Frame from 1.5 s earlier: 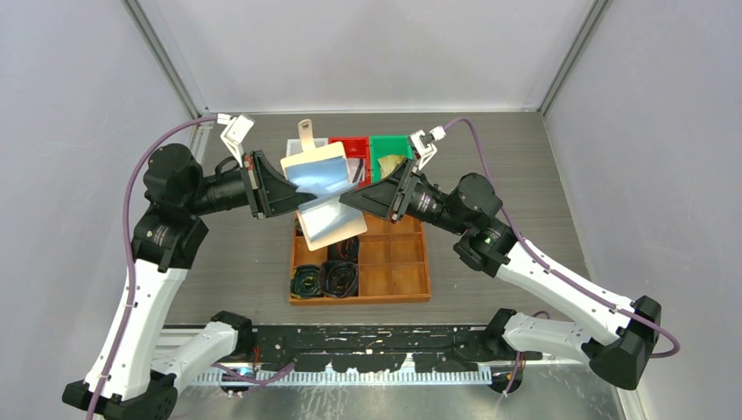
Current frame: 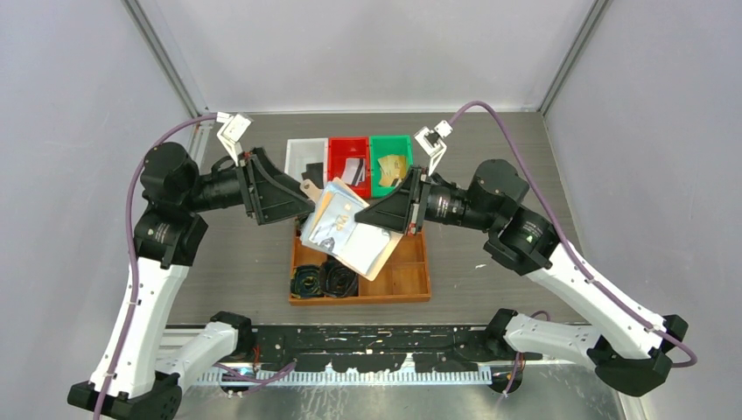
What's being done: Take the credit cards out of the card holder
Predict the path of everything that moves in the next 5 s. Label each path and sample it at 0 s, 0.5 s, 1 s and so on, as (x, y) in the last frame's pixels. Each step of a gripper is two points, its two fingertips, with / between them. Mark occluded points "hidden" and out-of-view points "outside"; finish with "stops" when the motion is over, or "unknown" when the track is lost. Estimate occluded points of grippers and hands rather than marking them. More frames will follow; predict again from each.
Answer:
beige card holder: (350, 230) (346, 236) (342, 242) (336, 238) (330, 228) (325, 222) (322, 213) (320, 209) (322, 201) stops
silver credit card: (335, 225) (329, 232) (323, 239) (316, 235) (313, 224) (310, 219) (309, 209) (310, 206) (312, 199) stops
robot's left gripper: (313, 194)/(314, 206) (307, 204)/(312, 227) (312, 224)/(315, 237) (317, 231)/(313, 234) (314, 232)/(307, 236) (312, 228)/(311, 230) (310, 218)/(311, 220) (309, 214)/(311, 214) (315, 208)/(316, 208) stops
robot's right gripper: (357, 213)/(357, 213) (346, 222)/(347, 222) (336, 228)/(336, 228) (332, 226)/(332, 226) (330, 214)/(330, 214) (325, 213)/(325, 212) (359, 175)/(371, 169) (325, 208)/(333, 209) (325, 211)/(329, 213) stops

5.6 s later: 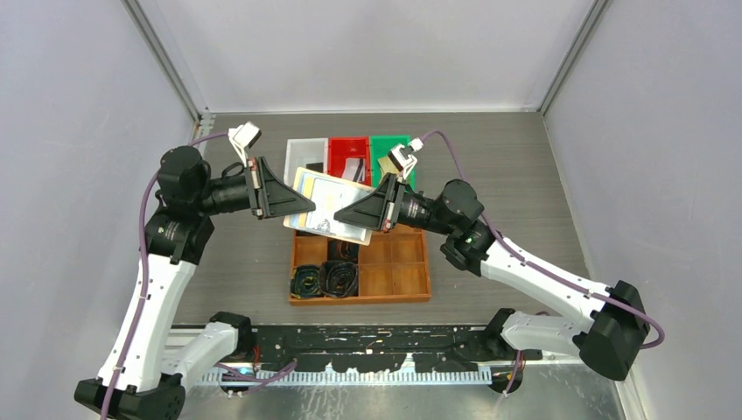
beige card holder: (330, 205) (330, 204) (329, 203) (333, 207) (331, 202) (328, 196) (328, 194) (328, 194) (325, 191) (322, 188) (313, 198)
silver credit card: (323, 204) (323, 203) (324, 202) (328, 205) (328, 202) (326, 199) (328, 197) (330, 196) (353, 189) (378, 181) (384, 139)
robot's left gripper: (313, 204)/(314, 204) (314, 203)/(314, 203) (313, 203)/(313, 202) (315, 204)/(315, 204) (312, 199)/(312, 199) (311, 198)/(311, 198) (310, 196)/(310, 196) (310, 195)/(310, 195) (309, 194)/(309, 194) (304, 190)/(304, 190) (293, 204)/(294, 206)
robot's right gripper: (335, 213)/(335, 213) (336, 211)/(336, 212) (337, 210)/(337, 210) (341, 211)/(341, 212) (346, 208)/(346, 209) (338, 194)/(338, 195) (344, 193)/(344, 193) (348, 195)/(347, 196) (335, 198)/(335, 199) (385, 185)/(385, 185) (382, 137)/(382, 137)

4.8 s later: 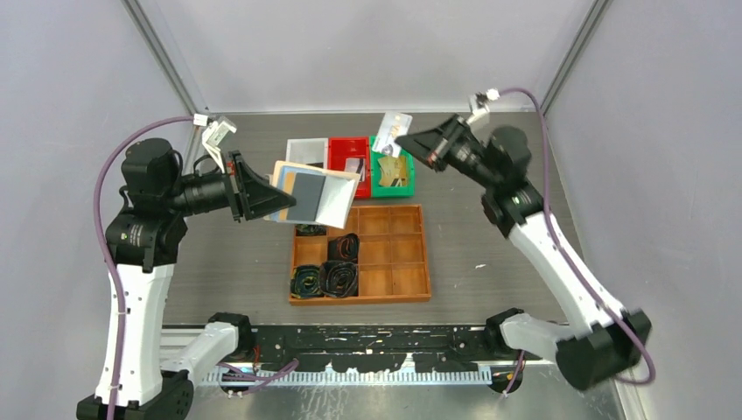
beige card holder: (313, 195) (312, 204) (312, 212) (312, 213) (311, 217) (312, 224) (312, 229) stops
silver credit card: (392, 133) (367, 151) (348, 166) (353, 173) stops
robot's left gripper: (293, 196)/(294, 198) (291, 214)/(292, 216) (292, 213)/(293, 215) (291, 215)/(292, 217) (291, 216)/(292, 218) (293, 226)/(293, 228) (294, 228)/(294, 230) (295, 225)/(296, 229) (294, 224)/(295, 228) (294, 222)/(295, 226) (292, 216)/(297, 225)
robot's right gripper: (397, 141)/(398, 141) (361, 157)/(361, 157) (347, 164)/(347, 164) (353, 166)/(363, 167) (358, 131)/(382, 134) (336, 186)/(341, 172) (322, 229)/(324, 224) (325, 230)/(325, 230) stops

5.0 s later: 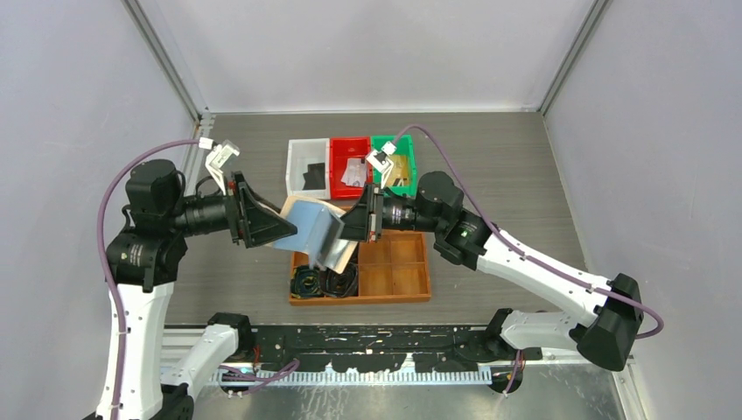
beige card holder: (314, 232) (319, 232) (318, 225) (311, 230) (312, 234) (312, 239) (316, 245) (316, 248) (315, 250) (315, 253) (309, 255)
robot's left gripper: (293, 216)/(297, 225) (300, 224)/(303, 235) (302, 229)/(304, 243) (297, 229)/(304, 244) (299, 236)/(303, 249) (295, 229)/(299, 241) (294, 242)/(296, 256) (293, 245)/(296, 257) (290, 254)/(292, 267) (288, 254)/(291, 266) (290, 247)/(293, 258)
robot's right gripper: (324, 231)/(325, 231) (334, 221)/(335, 221) (330, 218)/(331, 218) (322, 221)/(323, 220) (327, 227)/(328, 227) (324, 238)/(325, 237) (328, 241)/(328, 241) (327, 244)/(328, 243) (326, 246)/(327, 246) (325, 248)/(326, 248) (319, 255)/(320, 254)

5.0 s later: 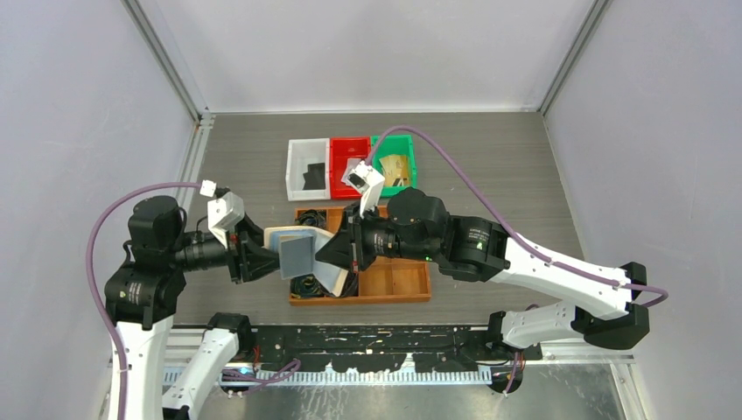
beige card holder: (308, 255) (304, 247) (303, 239) (311, 251) (312, 252) (314, 250) (323, 242) (324, 233) (321, 238) stops
robot's left gripper: (291, 246)/(293, 258) (292, 245)/(293, 248) (280, 233)/(281, 237) (296, 250)/(296, 252) (298, 253)/(297, 255) (296, 239)/(298, 254) (301, 241)/(300, 250) (298, 234)/(296, 251) (293, 225)/(296, 238) (298, 230)/(298, 233) (300, 233)/(301, 234)
robot's right gripper: (318, 255)/(318, 255) (311, 263)/(331, 245) (325, 241)/(352, 217) (311, 247)/(326, 221) (302, 238)/(304, 231) (308, 232)/(308, 231) (319, 222)/(319, 222) (326, 214)/(326, 214) (317, 221)/(317, 221) (312, 220)/(312, 220) (310, 222)/(310, 221)

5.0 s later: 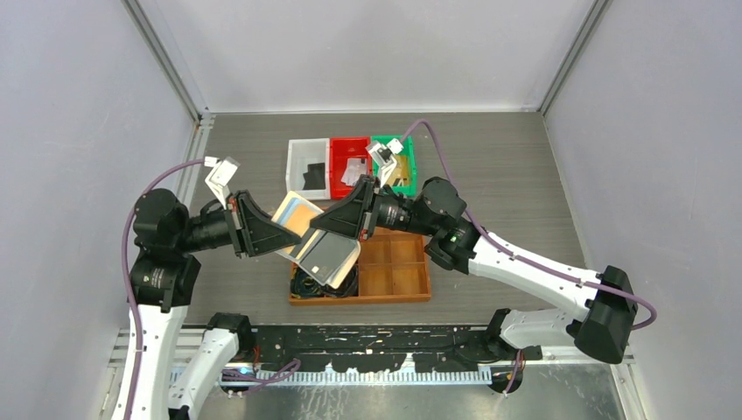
beige card holder: (315, 238) (316, 227) (312, 214) (312, 207) (311, 204) (310, 203) (309, 208) (305, 202) (306, 204) (307, 205) (311, 209)
robot's left gripper: (301, 233)/(301, 234) (300, 222)/(301, 223) (297, 212)/(298, 213) (299, 204)/(300, 205) stops
robot's right gripper: (310, 222)/(310, 220) (351, 186)/(362, 179) (321, 203)/(326, 205) (314, 208)/(317, 210) (309, 207)/(310, 208) (306, 208)/(306, 208) (317, 215)/(317, 215) (312, 214)/(314, 216) (321, 218)/(322, 219) (315, 213)/(315, 214) (309, 213)/(309, 213)

